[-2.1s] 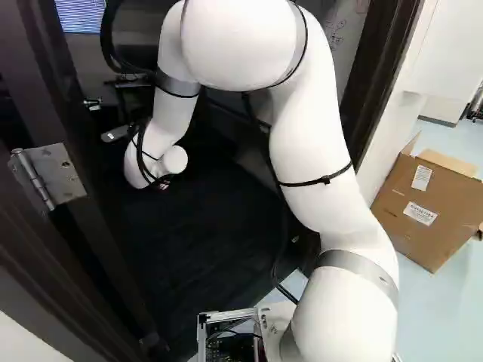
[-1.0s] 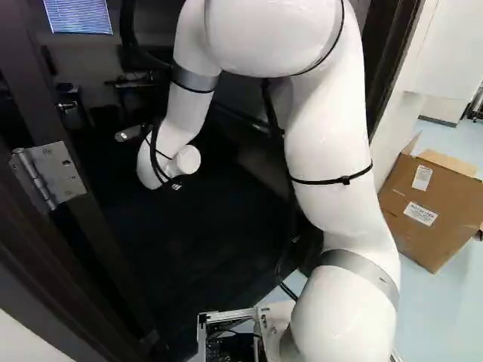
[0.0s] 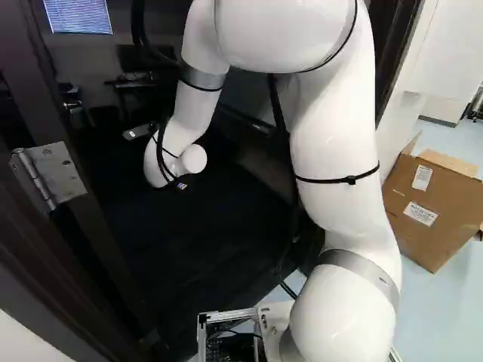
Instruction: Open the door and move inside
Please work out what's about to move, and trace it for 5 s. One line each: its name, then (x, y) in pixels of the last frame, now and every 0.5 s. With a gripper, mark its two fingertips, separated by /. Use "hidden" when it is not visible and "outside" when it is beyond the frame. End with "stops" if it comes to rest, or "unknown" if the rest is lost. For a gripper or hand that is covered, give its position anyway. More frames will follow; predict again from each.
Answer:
robot's right gripper: (126, 168)/(157, 153) (126, 168)/(157, 153) (128, 167)/(159, 152) (141, 163)/(171, 150) (166, 157)/(196, 146) (200, 154)/(229, 147) (228, 157)/(258, 153) (244, 161)/(276, 159) (250, 164)/(282, 162) stops

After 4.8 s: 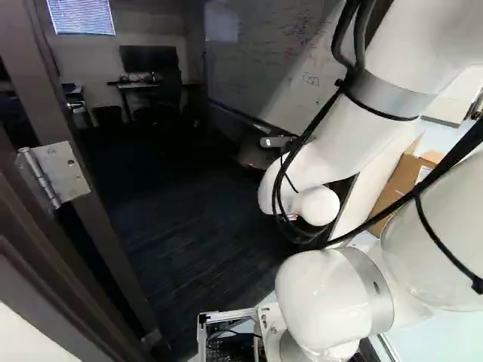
dark brown door with lever handle: (72, 155) (68, 160) (61, 167) (68, 170) (92, 170) (109, 172) (108, 175) (96, 181) (87, 187) (80, 192) (74, 197)

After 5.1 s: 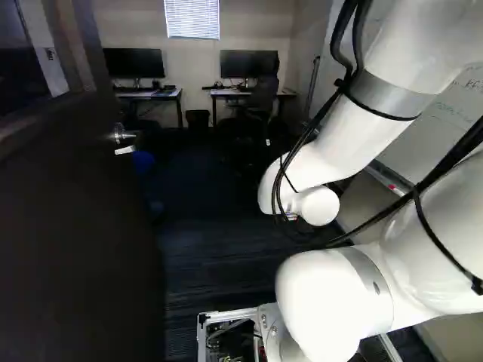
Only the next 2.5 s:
dark brown door with lever handle: (73, 198) (66, 207) (59, 229) (50, 265) (40, 304) (29, 329)

